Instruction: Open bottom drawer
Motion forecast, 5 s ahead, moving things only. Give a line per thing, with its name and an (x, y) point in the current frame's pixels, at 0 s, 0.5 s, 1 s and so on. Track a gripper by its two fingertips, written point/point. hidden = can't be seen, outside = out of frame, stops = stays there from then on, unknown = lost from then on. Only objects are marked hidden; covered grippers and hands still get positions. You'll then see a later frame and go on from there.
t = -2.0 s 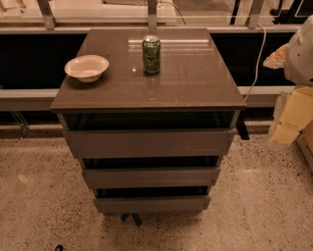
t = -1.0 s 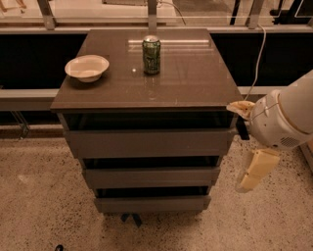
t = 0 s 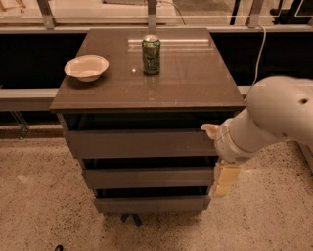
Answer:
robot gripper with yellow fingers: (201, 127)/(216, 197) (199, 147)/(213, 208) (206, 162)/(220, 220) (202, 168)/(216, 224) (192, 185)/(206, 239) (186, 200)/(198, 249) (187, 203)/(197, 249) (183, 202)/(193, 249) (181, 200)/(188, 248) (177, 196)/(182, 242) (170, 194)/(176, 237)

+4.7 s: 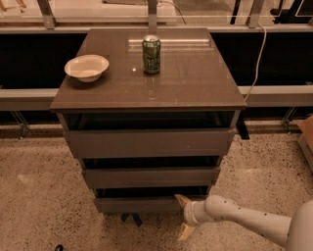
gray drawer: (153, 201) (153, 201) (153, 201) (153, 201) (153, 202) (153, 207) (153, 209) stops
robot gripper with yellow fingers: (175, 195)/(180, 240) (168, 193)/(173, 236) (164, 194)/(168, 231) (163, 194)/(165, 226) (163, 195)/(165, 226) (165, 206)/(169, 236) (166, 206)/(172, 242) (163, 200)/(170, 245) (155, 201)/(162, 239) (148, 206)/(156, 236) (149, 210)/(156, 239)

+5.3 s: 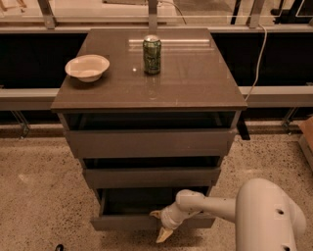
gray drawer: (153, 210) (153, 214) (153, 220) (153, 221) (153, 221) (153, 221) (153, 221) (153, 221) (153, 221) (153, 223) (153, 226)
robot gripper with yellow fingers: (150, 214)/(157, 242) (152, 221)/(160, 248) (155, 231)/(164, 249) (156, 208)/(165, 249) (154, 203)/(159, 237) (151, 207)/(152, 222) (150, 212)/(151, 216) (151, 222)/(152, 225) (152, 231)/(153, 234) (155, 235)/(157, 239) (157, 240)/(159, 244)

